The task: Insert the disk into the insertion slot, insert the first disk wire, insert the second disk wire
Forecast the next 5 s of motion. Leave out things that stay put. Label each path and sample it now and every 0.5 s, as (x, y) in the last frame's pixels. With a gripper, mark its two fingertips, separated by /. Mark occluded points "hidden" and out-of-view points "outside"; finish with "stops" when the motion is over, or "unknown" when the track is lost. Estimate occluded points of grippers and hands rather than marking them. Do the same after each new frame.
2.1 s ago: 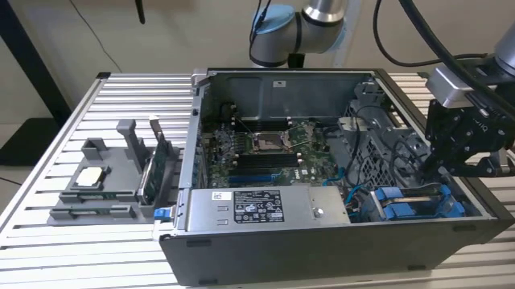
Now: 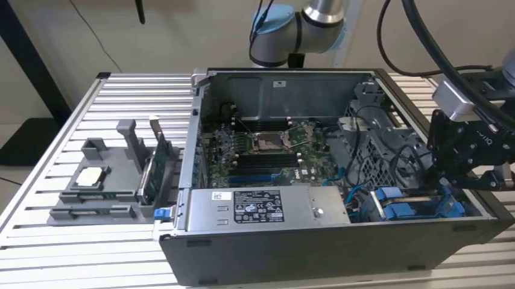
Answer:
gripper: (428, 182)/(431, 187) (427, 182)/(431, 187) (427, 182)/(430, 187) (427, 182)/(430, 188) (426, 183)/(429, 189) (424, 183)/(429, 192) (427, 178)/(433, 188) (431, 174)/(437, 184) (433, 171)/(439, 180) stops

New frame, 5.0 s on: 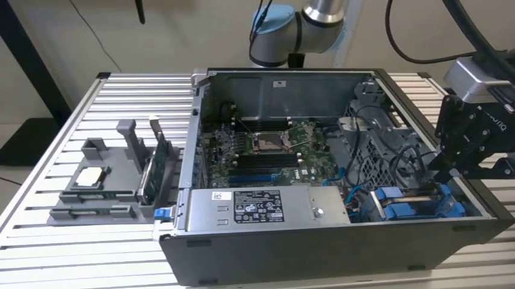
gripper: (434, 169)/(440, 179) (435, 169)/(441, 179) (435, 169)/(441, 179) (437, 169)/(443, 179) (437, 168)/(444, 178) (440, 166)/(446, 175) (441, 165)/(447, 175) (442, 165)/(449, 174) (439, 160)/(445, 169) (437, 156)/(443, 165) (444, 156)/(450, 165)

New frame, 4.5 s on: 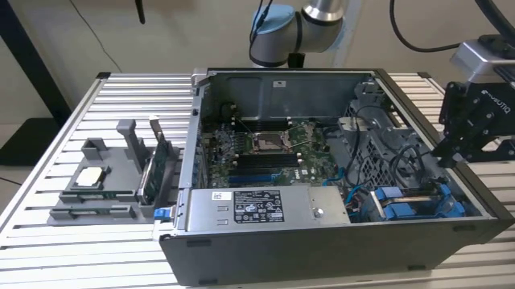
gripper: (437, 156)/(443, 165) (444, 156)/(450, 165) stops

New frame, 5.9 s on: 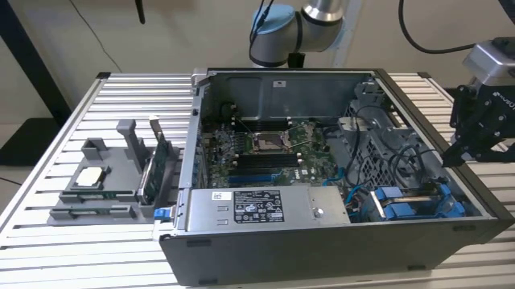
black disk cable: (404, 154) (403, 154) (403, 153) (402, 152) (402, 152) (401, 151) (401, 149) (399, 147) (395, 146) (392, 147) (390, 147)
gripper: (449, 160)/(451, 164) (449, 161)/(451, 164) (448, 160)/(450, 163) (447, 158)/(449, 161) (446, 156)/(448, 159) (446, 153)/(448, 156) (447, 150)/(450, 153) (445, 148)/(447, 152) (436, 149)/(438, 152) (424, 149)/(427, 153) (419, 150)/(421, 154)

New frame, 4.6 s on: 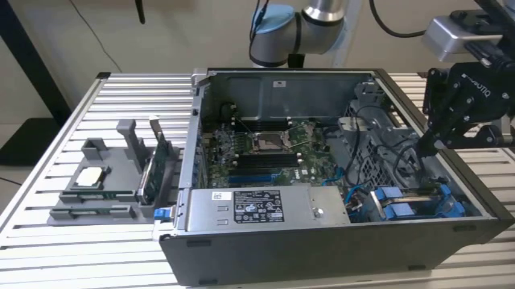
gripper: (423, 149)/(425, 153) (419, 150)/(421, 154) (419, 150)/(421, 154) (418, 151)/(421, 155) (417, 154)/(419, 157) (415, 156)/(417, 159) (414, 157)/(416, 160) (414, 157)/(416, 161) (413, 157)/(415, 161) (413, 159)/(415, 163) (411, 163)/(413, 167)

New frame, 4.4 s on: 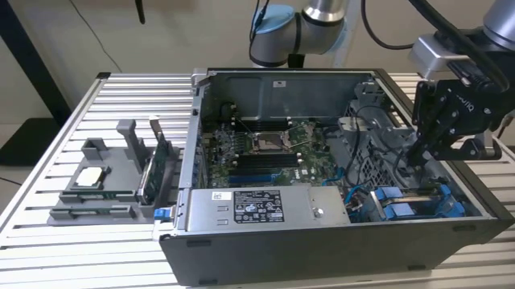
black disk cable: (389, 151) (389, 153) (389, 155) (390, 158) (392, 162) stops
gripper: (413, 159)/(415, 162) (412, 162)/(414, 166) (412, 167)/(414, 170) (414, 172)/(416, 176) (417, 178)/(419, 182) stops

